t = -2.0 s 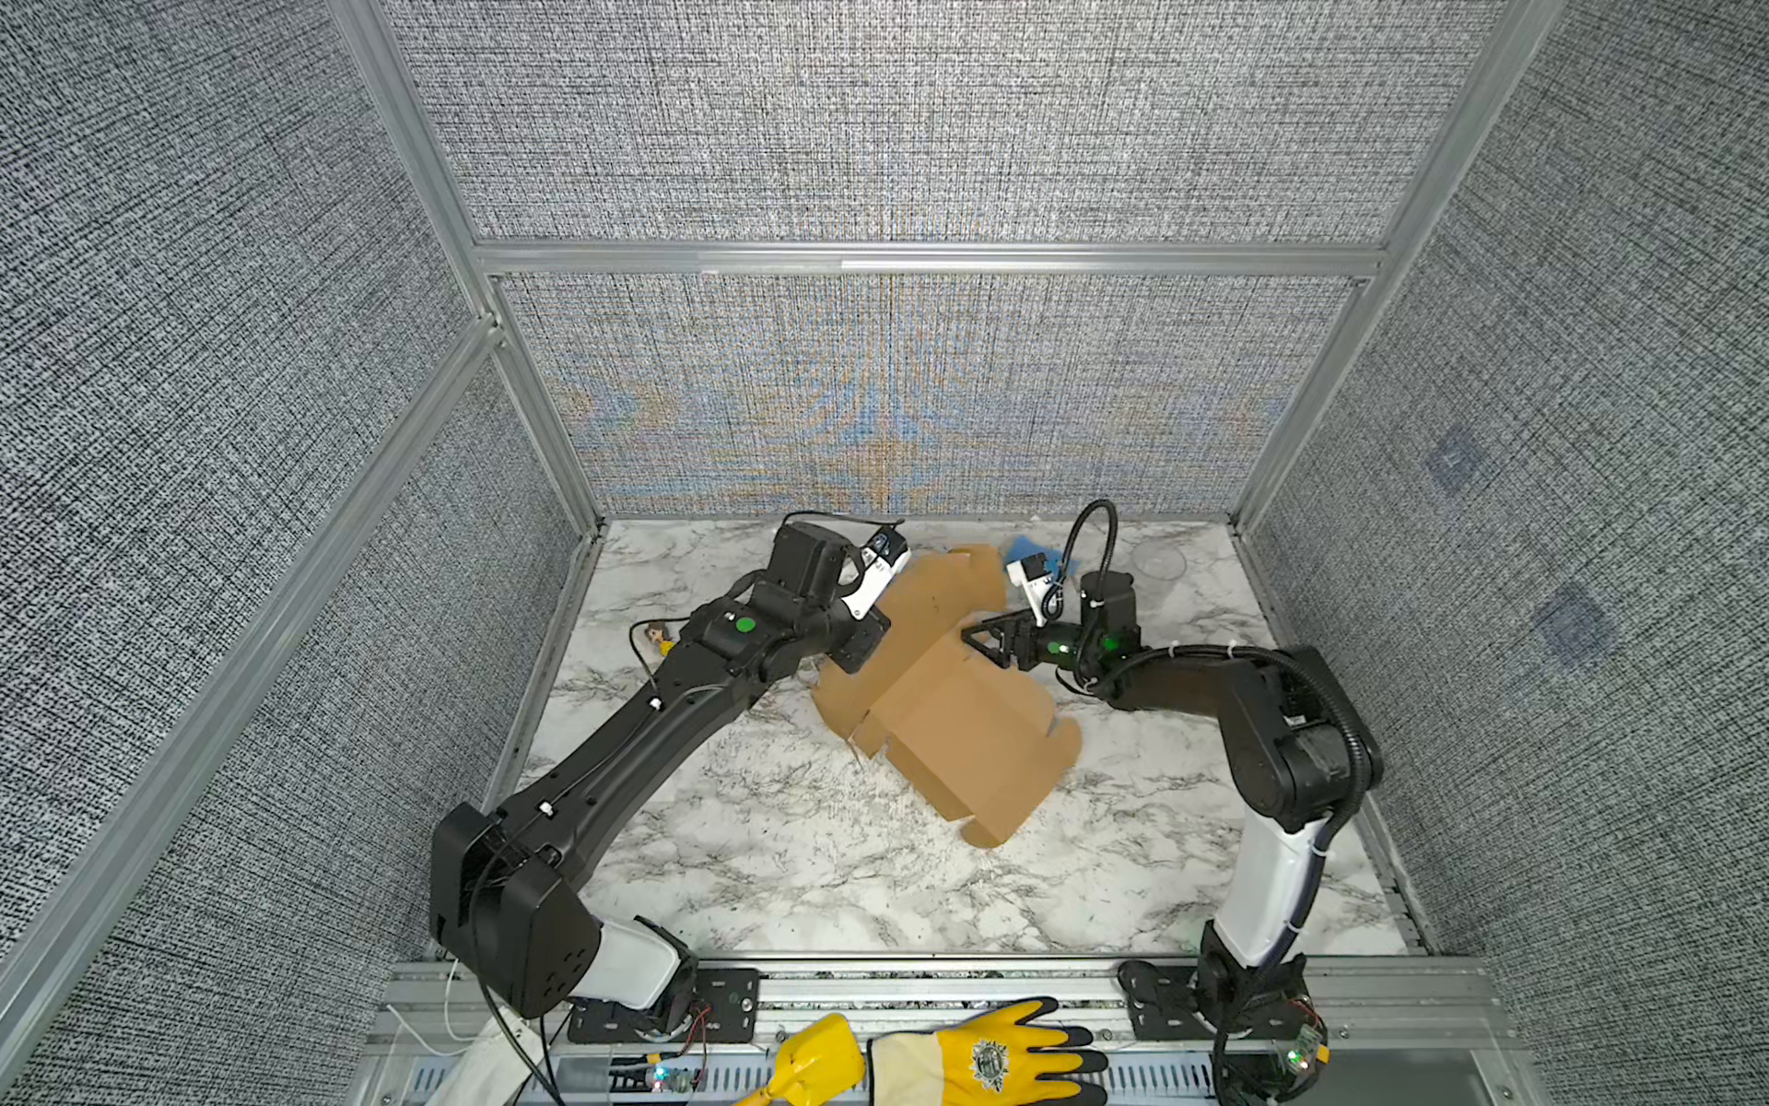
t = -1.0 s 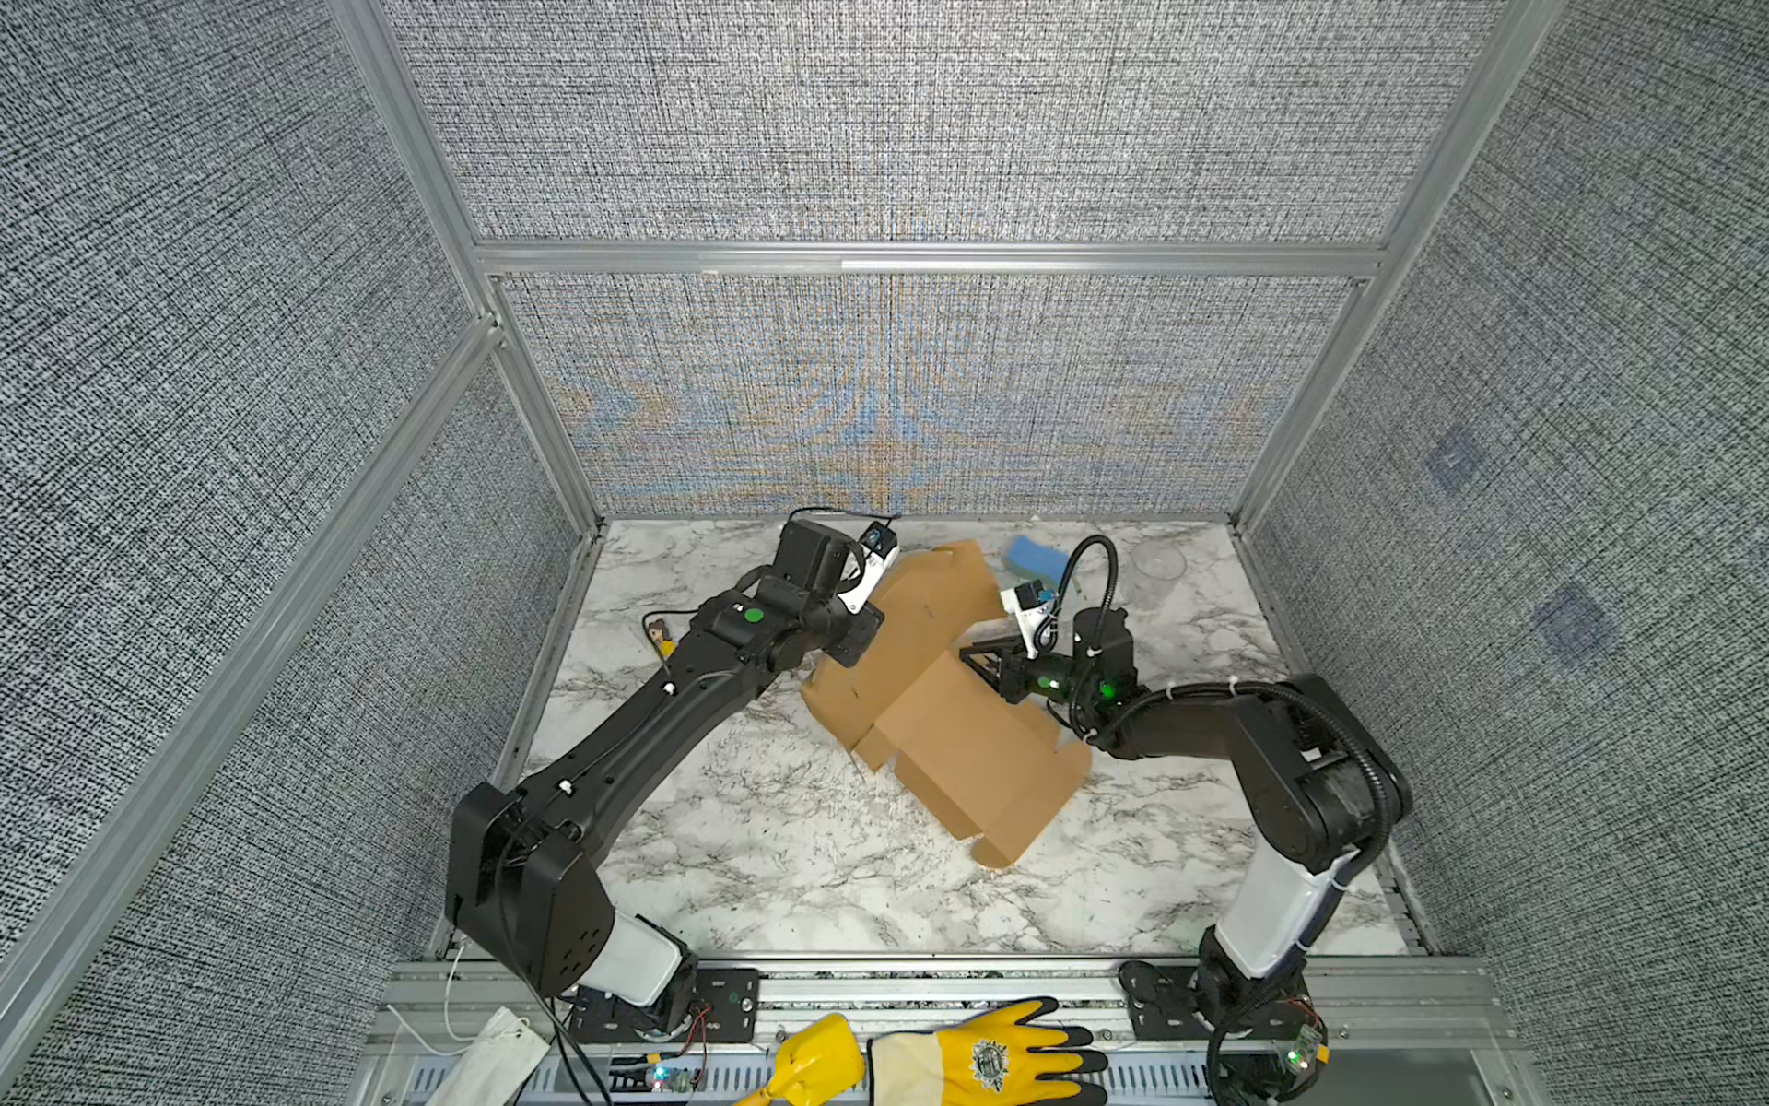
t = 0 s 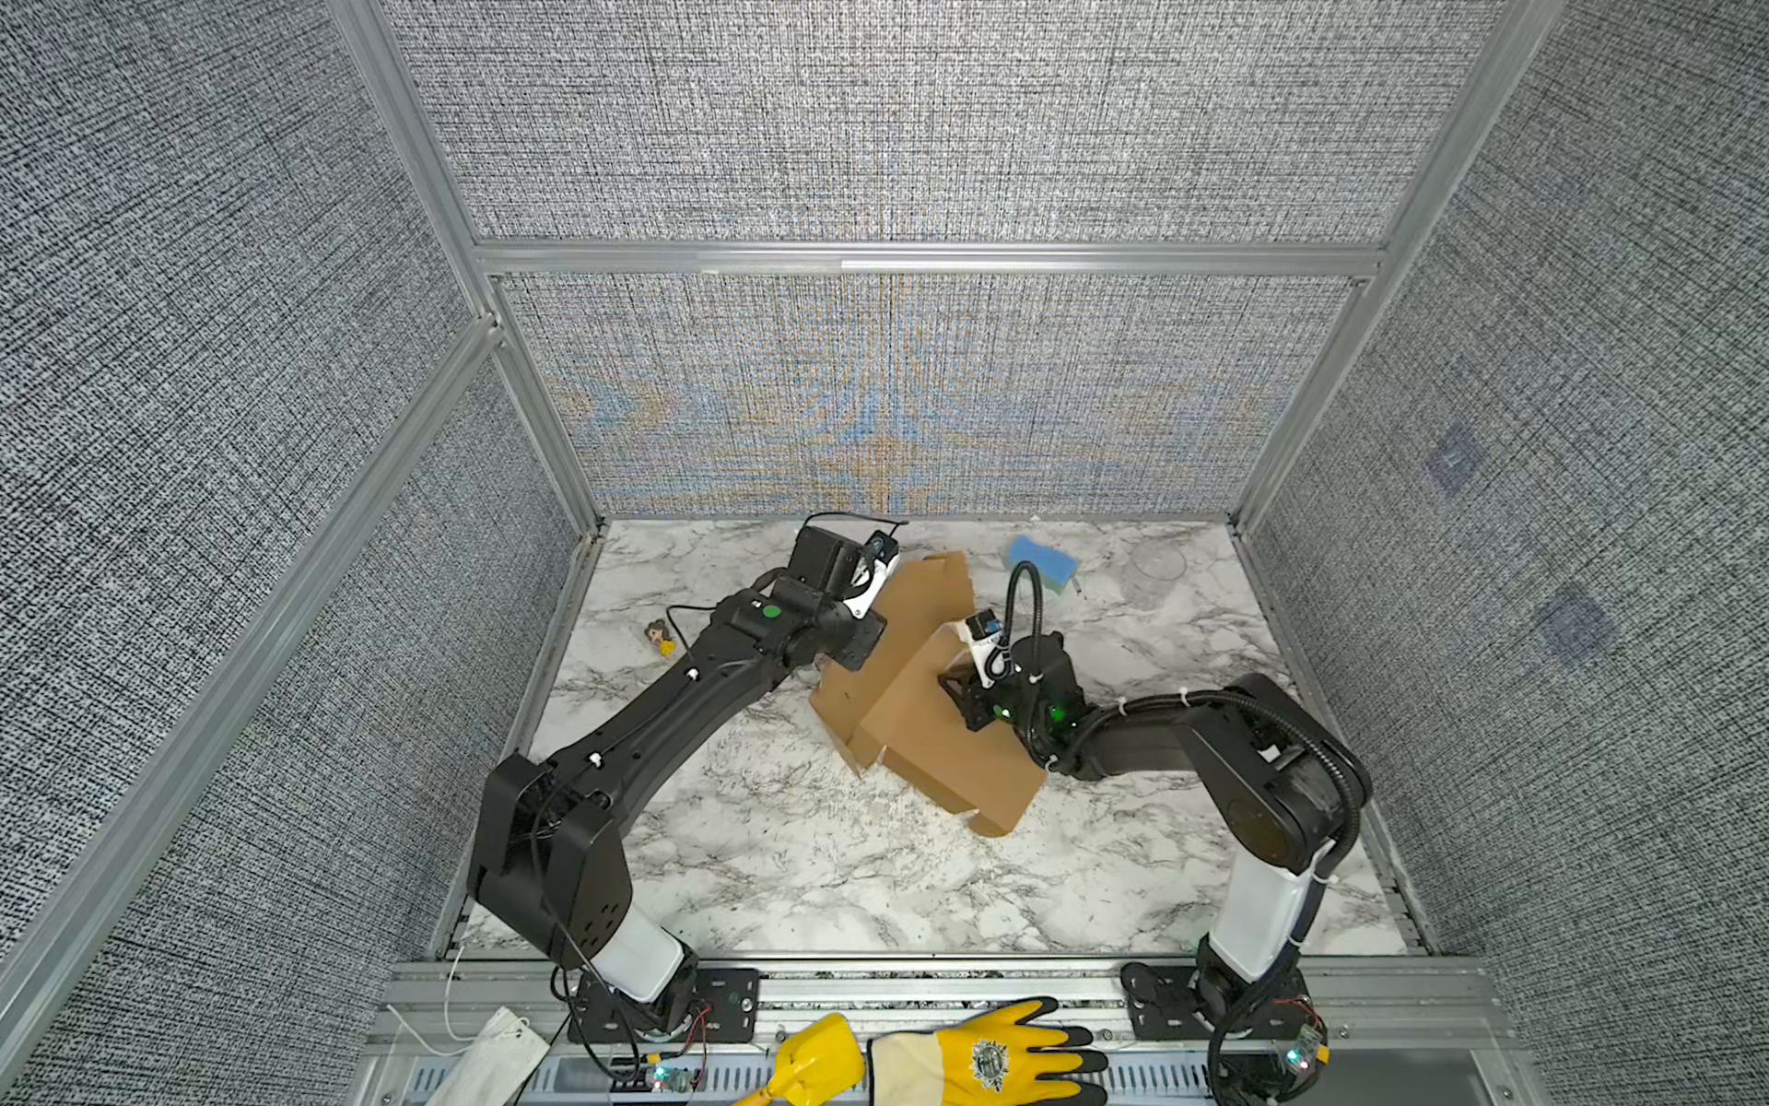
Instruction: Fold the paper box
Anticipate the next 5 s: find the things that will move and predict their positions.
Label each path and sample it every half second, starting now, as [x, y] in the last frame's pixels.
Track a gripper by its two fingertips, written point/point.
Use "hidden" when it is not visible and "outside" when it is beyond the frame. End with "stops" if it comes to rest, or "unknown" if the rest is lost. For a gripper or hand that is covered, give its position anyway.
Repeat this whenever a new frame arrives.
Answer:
brown cardboard box: [932, 694] [944, 707] [959, 718] [976, 730] [988, 742] [941, 693] [934, 685] [951, 678] [950, 681] [934, 680] [928, 681]
robot's left gripper: [860, 619]/[862, 620] [874, 621]/[876, 623] [896, 629]/[898, 630] [914, 638]/[915, 639] [913, 650]/[914, 652] [863, 607]/[865, 608] [886, 609]/[888, 611] [926, 603]/[929, 604] [935, 618]/[937, 619] [898, 610]/[900, 610] [897, 613]/[899, 614]
robot's right gripper: [940, 677]/[951, 672] [977, 645]/[987, 644] [1007, 624]/[1017, 625] [1017, 641]/[1028, 644] [1015, 662]/[1027, 665] [1005, 685]/[1018, 688] [977, 712]/[991, 714] [974, 704]/[988, 706] stops

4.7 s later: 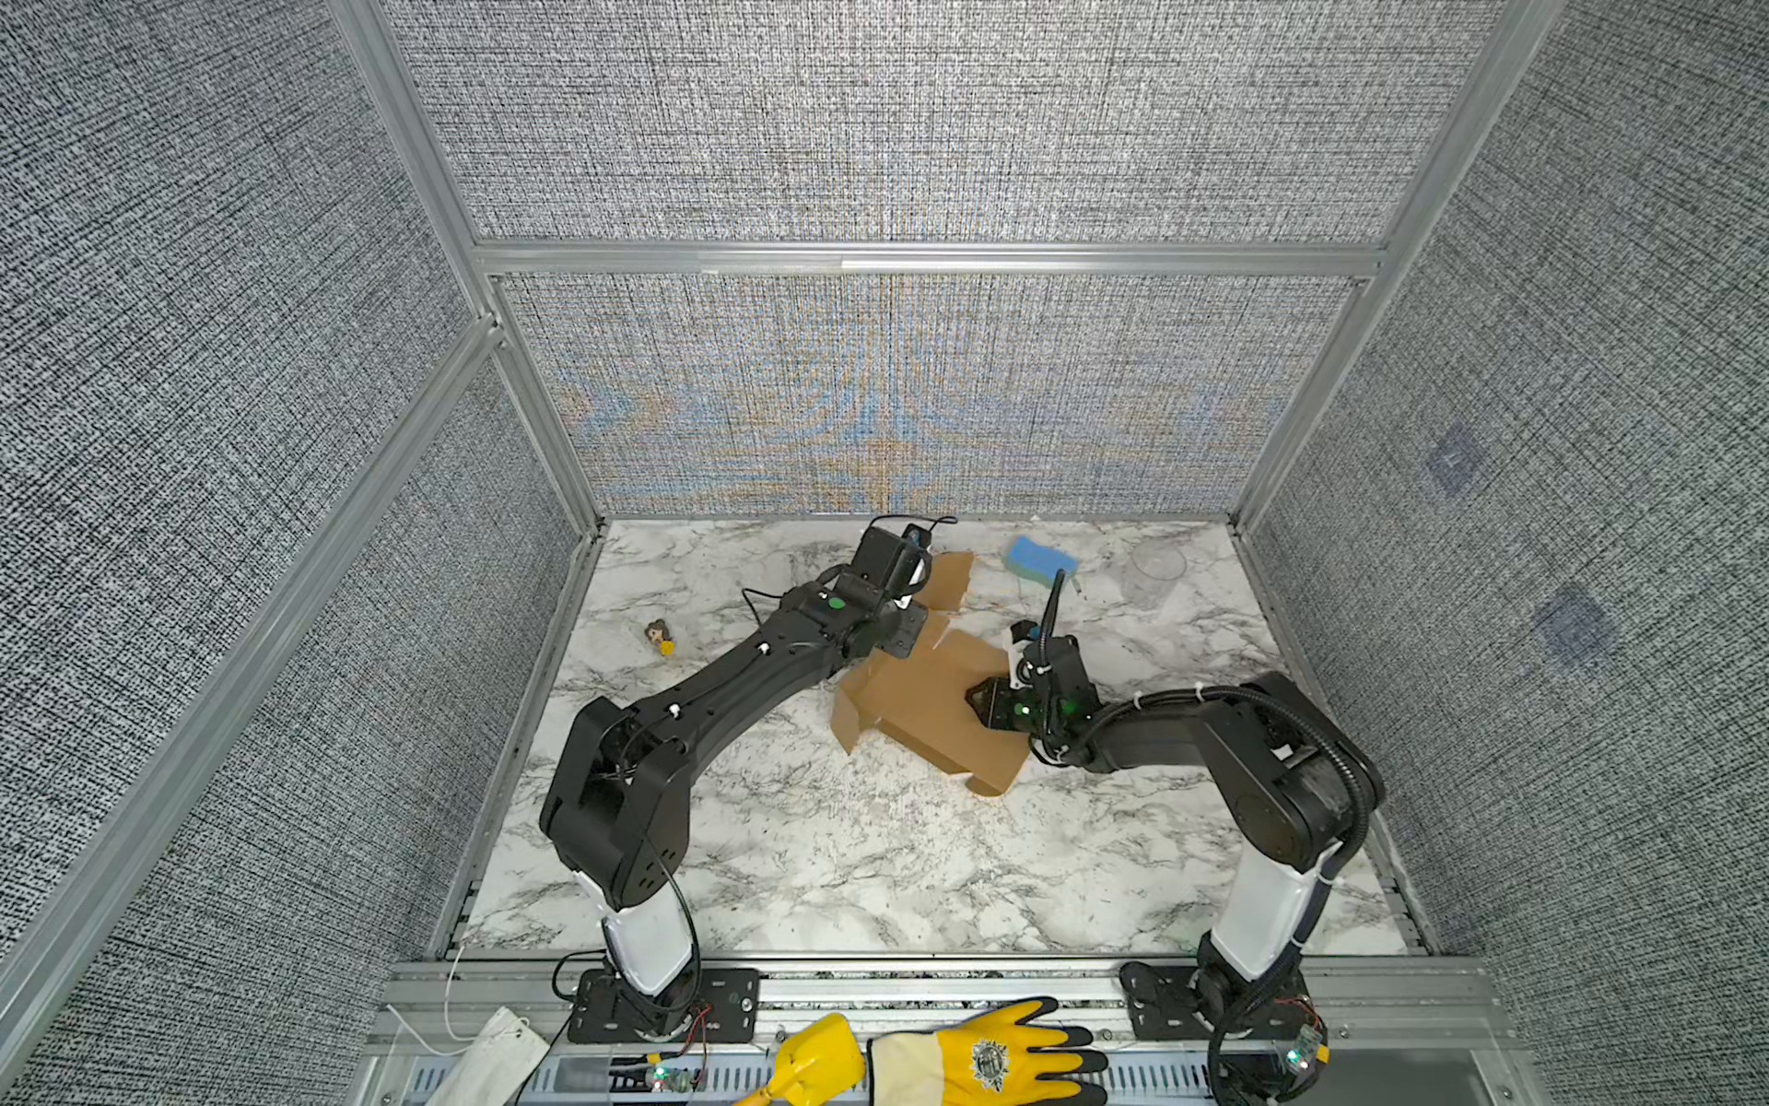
robot's right gripper: [966, 698]/[980, 700] [958, 692]/[973, 695] [958, 643]/[974, 653] [949, 621]/[962, 635] [934, 615]/[948, 629] [926, 613]/[938, 626] [914, 619]/[926, 628] [899, 634]/[914, 637] [922, 622]/[938, 623] [960, 546]/[977, 551] [937, 565]/[957, 570]

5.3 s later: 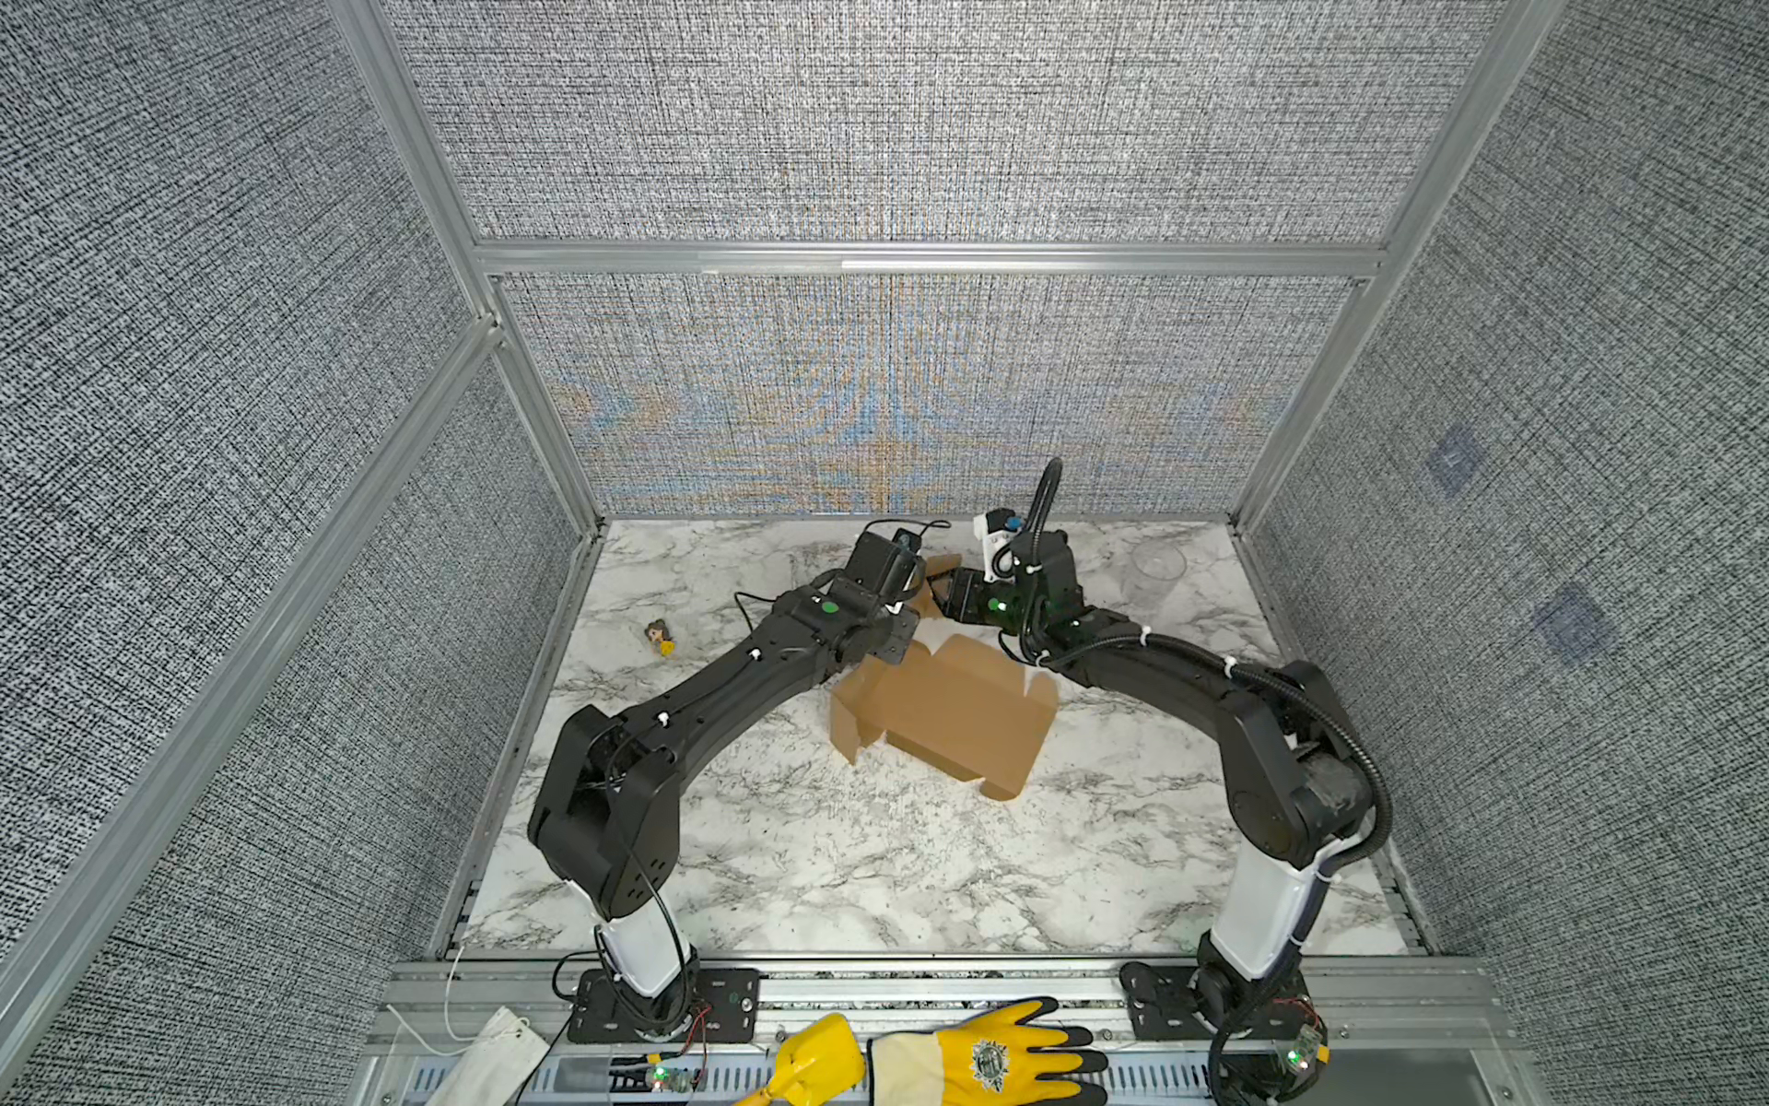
robot's left gripper: [885, 619]/[887, 620] [873, 613]/[875, 614] [865, 630]/[867, 632] [851, 614]/[852, 615] [852, 617]/[853, 619] [856, 613]/[857, 615] [863, 608]/[863, 610] [862, 613]/[863, 615] [856, 612]/[857, 613] stops
robot's right gripper: [925, 582]/[947, 585] [973, 578]/[996, 582] [992, 573]/[1011, 581] [988, 583]/[1006, 591] [972, 587]/[987, 590] [955, 568]/[970, 569] [943, 590]/[958, 591] [923, 578]/[937, 574] [921, 587]/[922, 586] [935, 588]/[935, 588] [938, 574]/[938, 574]

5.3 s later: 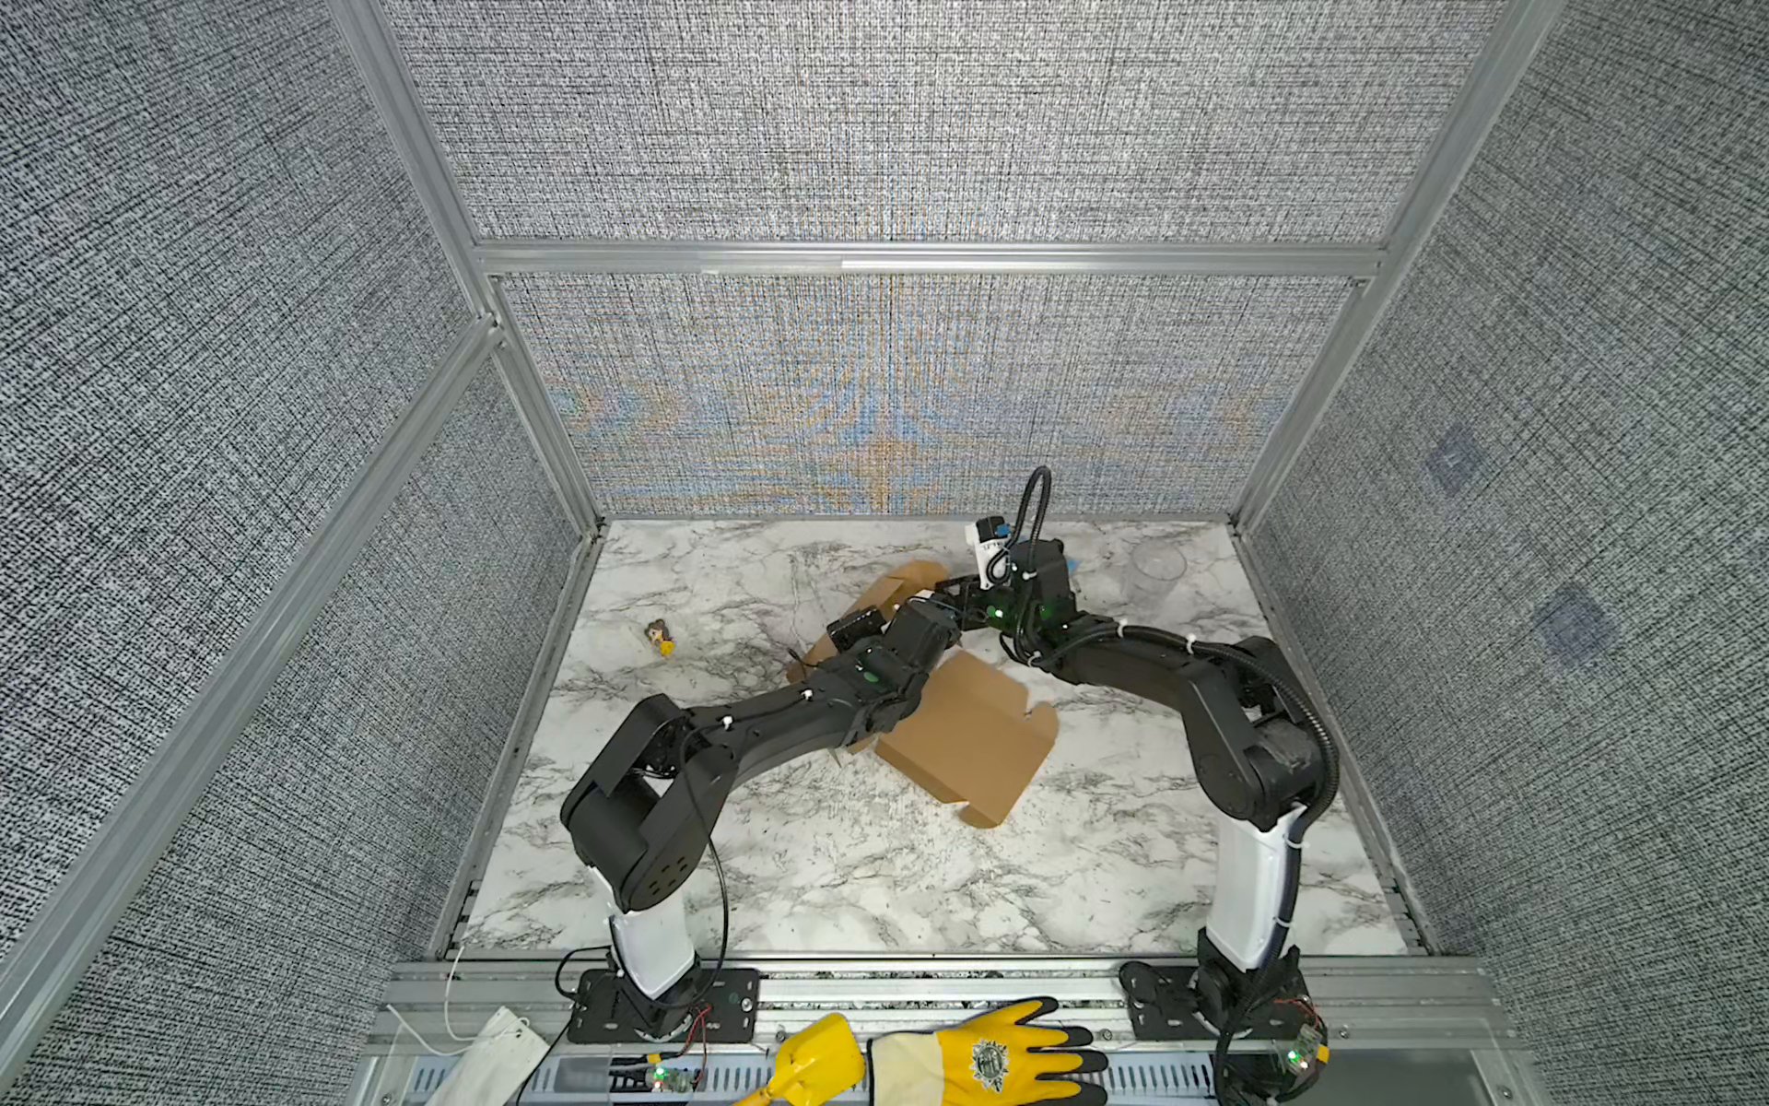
robot's right gripper: [940, 584]/[940, 584] [946, 589]/[946, 589] [954, 600]/[954, 600] [957, 605]/[957, 605] [968, 601]/[968, 601] [973, 598]/[974, 598] [975, 598]/[975, 598] [968, 603]/[968, 603] [975, 621]/[975, 621] [958, 586]/[958, 586] [948, 577]/[948, 577]

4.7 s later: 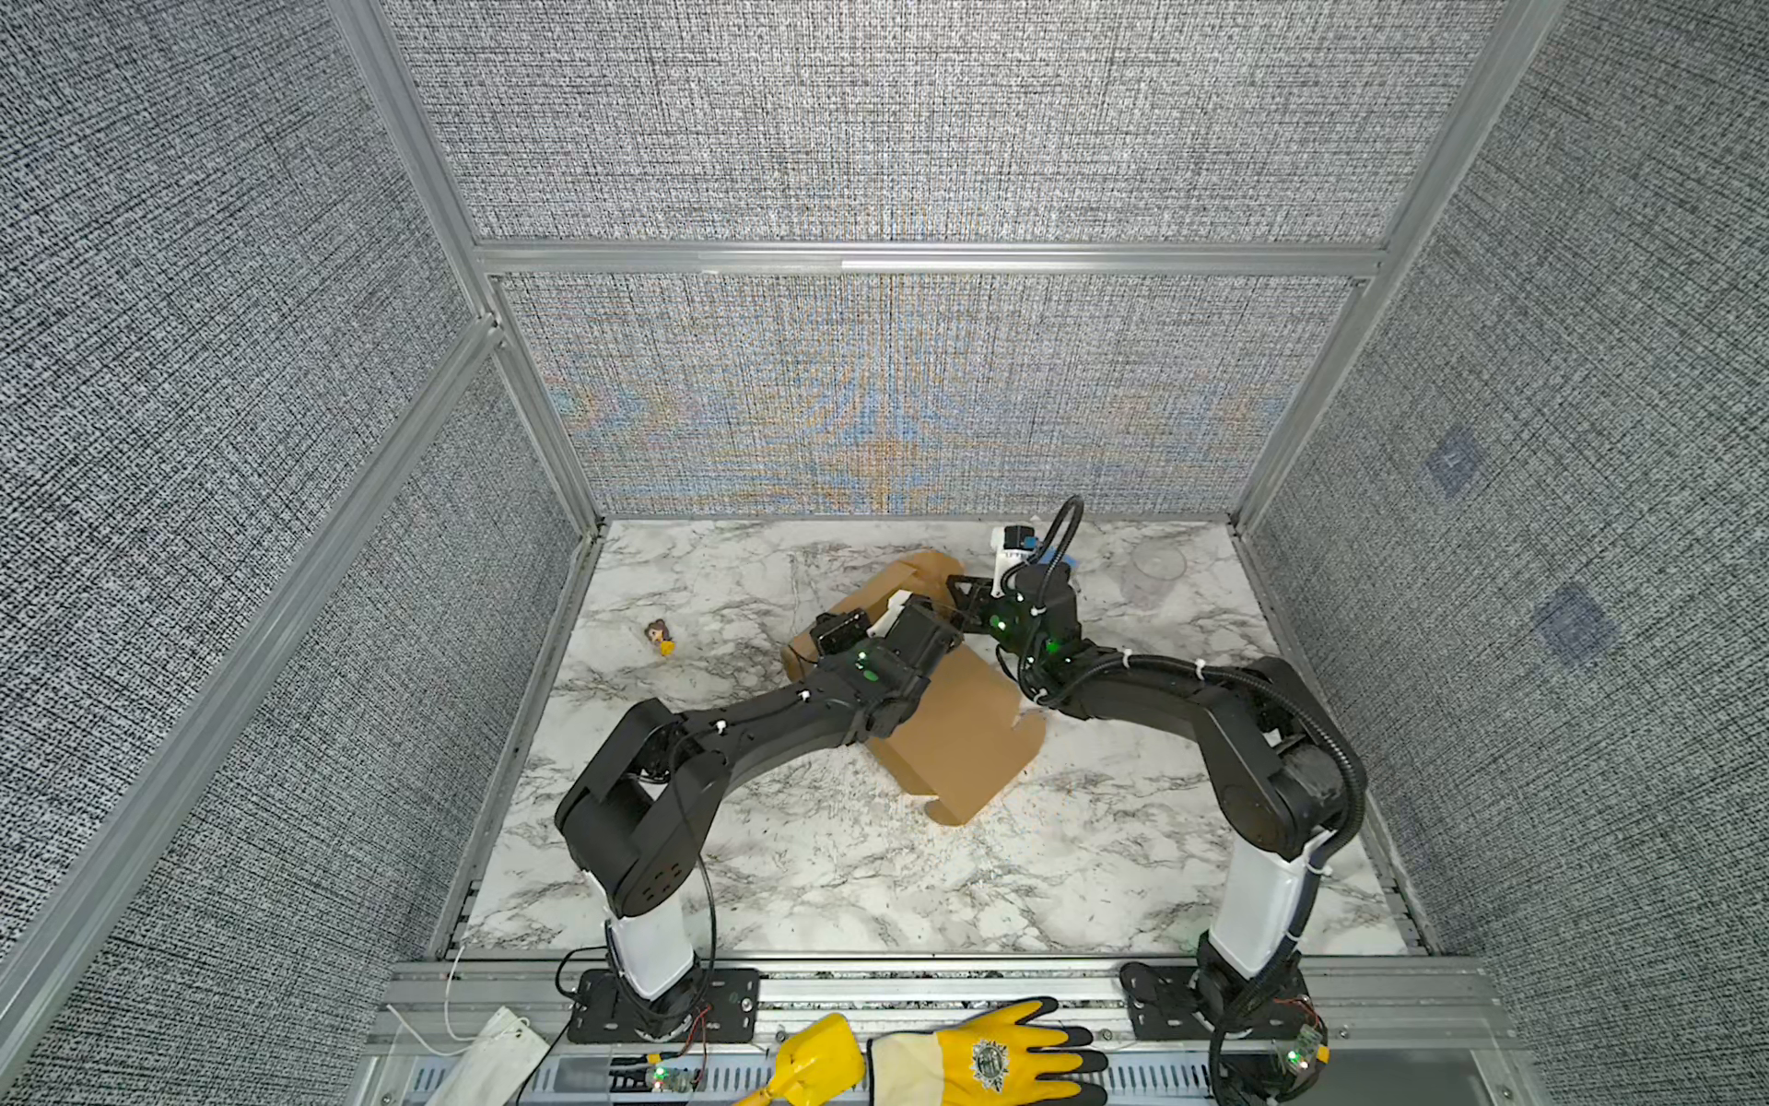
brown cardboard box: [920, 683] [919, 685] [920, 697] [922, 705] stops
robot's left gripper: [820, 617]/[821, 619] [822, 615]/[822, 617] [825, 620]/[826, 622] [835, 641]/[835, 643] stops
robot's right gripper: [952, 578]/[952, 578] [946, 587]/[946, 587] [945, 607]/[945, 607] [947, 621]/[947, 621] [944, 624]/[945, 624] [941, 621]/[956, 622] [938, 631]/[953, 628] [993, 611]/[1008, 608] [966, 621]/[982, 614] [938, 647]/[952, 634] [921, 645]/[934, 631]

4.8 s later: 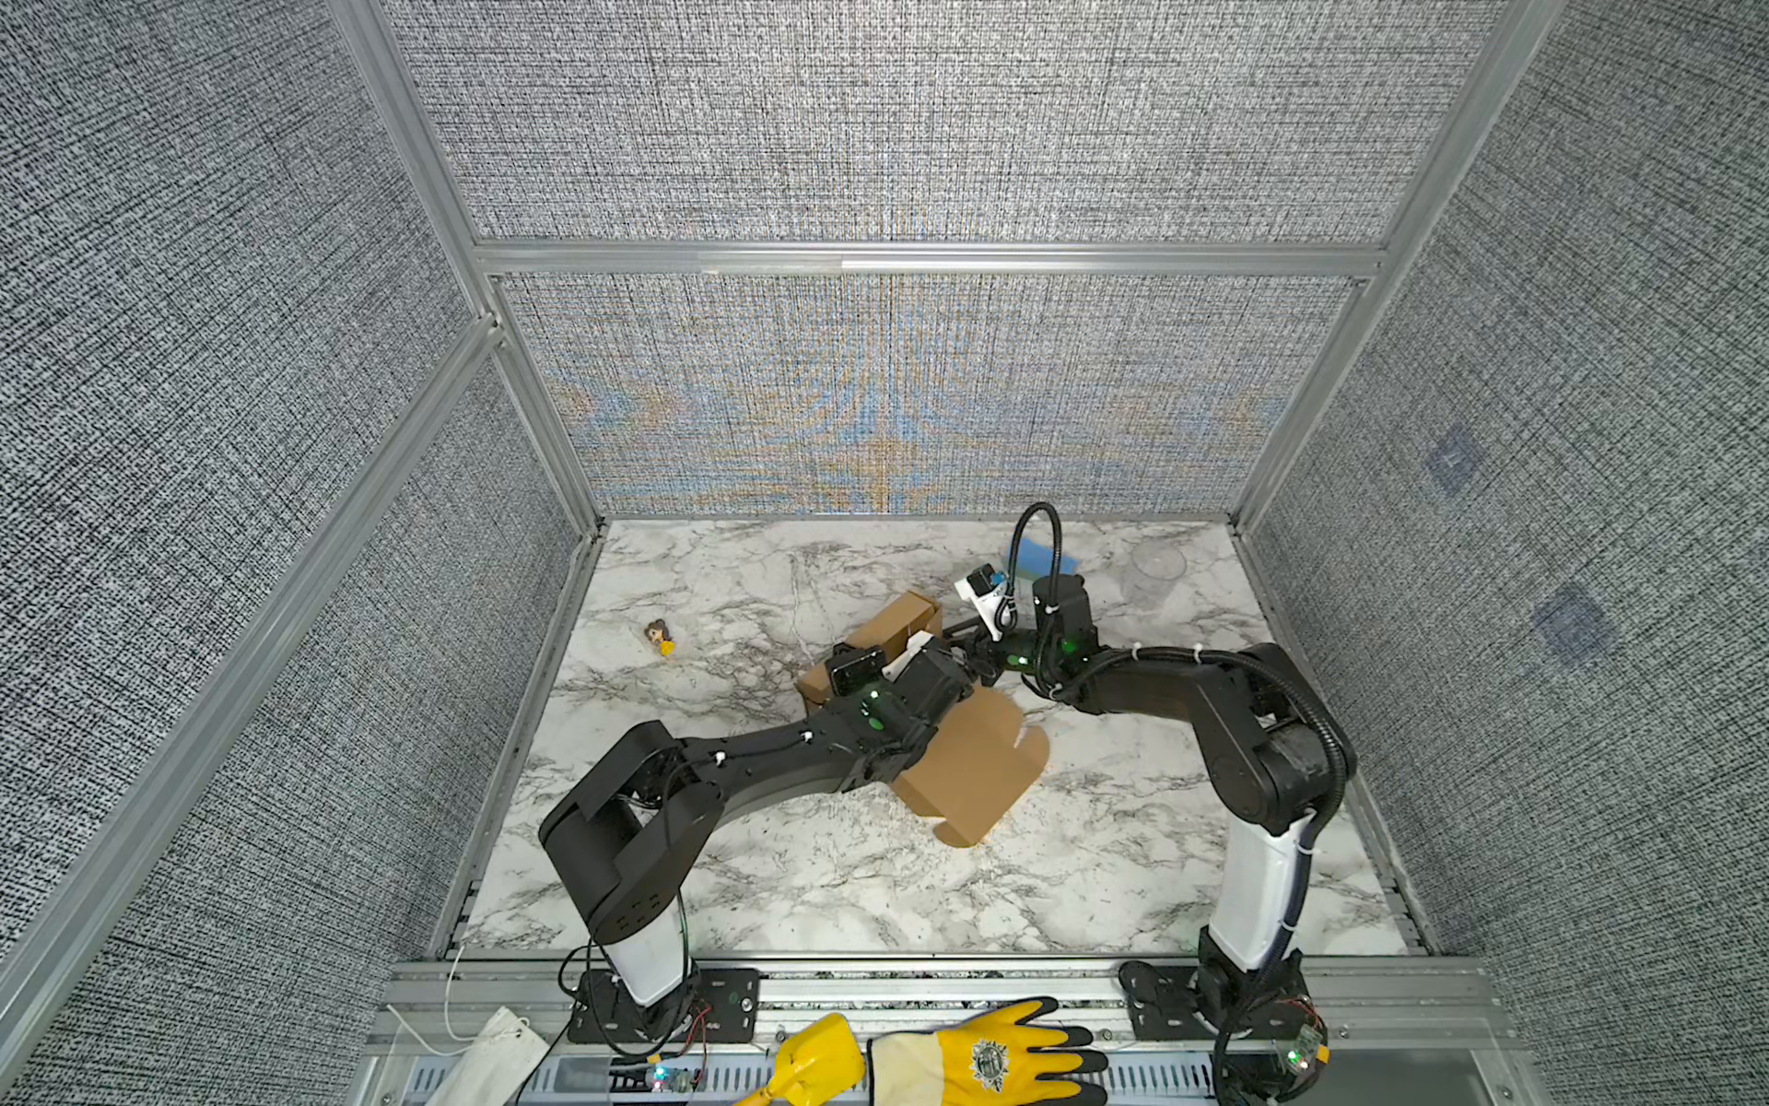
brown cardboard box: [926, 716] [922, 708] [926, 714] [935, 732] [945, 739] [952, 741] [958, 746] [967, 757] stops
robot's left gripper: [839, 646]/[839, 648] [839, 648]/[840, 649] [843, 649]/[843, 651] [845, 649]/[845, 651] [848, 640]/[849, 642] [858, 565]/[895, 598] [791, 598]/[846, 611] [761, 657]/[808, 654] [817, 663]/[854, 664] [843, 677]/[878, 680] [837, 677]/[872, 680]
robot's right gripper: [928, 648]/[941, 635] [914, 645]/[928, 630] [910, 627]/[922, 616] [916, 628]/[924, 621] [925, 626]/[926, 626] [946, 621]/[947, 620] [963, 631]/[964, 630] [972, 645]/[973, 644] stops

